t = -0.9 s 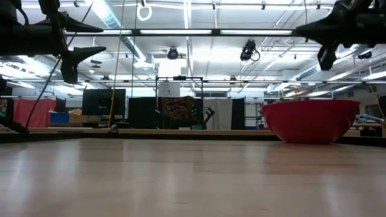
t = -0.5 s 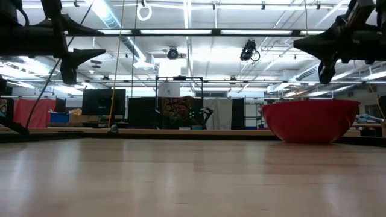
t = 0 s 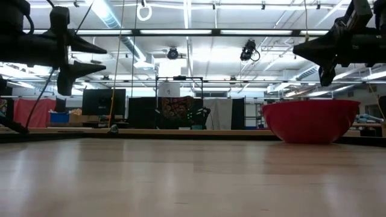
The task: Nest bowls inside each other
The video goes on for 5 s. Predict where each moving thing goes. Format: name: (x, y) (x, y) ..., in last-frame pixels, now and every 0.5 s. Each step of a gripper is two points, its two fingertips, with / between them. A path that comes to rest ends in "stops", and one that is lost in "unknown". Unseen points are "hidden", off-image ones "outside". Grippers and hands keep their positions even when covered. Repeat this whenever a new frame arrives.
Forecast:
robot's right gripper: (293, 49)/(292, 52) (293, 63)/(292, 64) stops

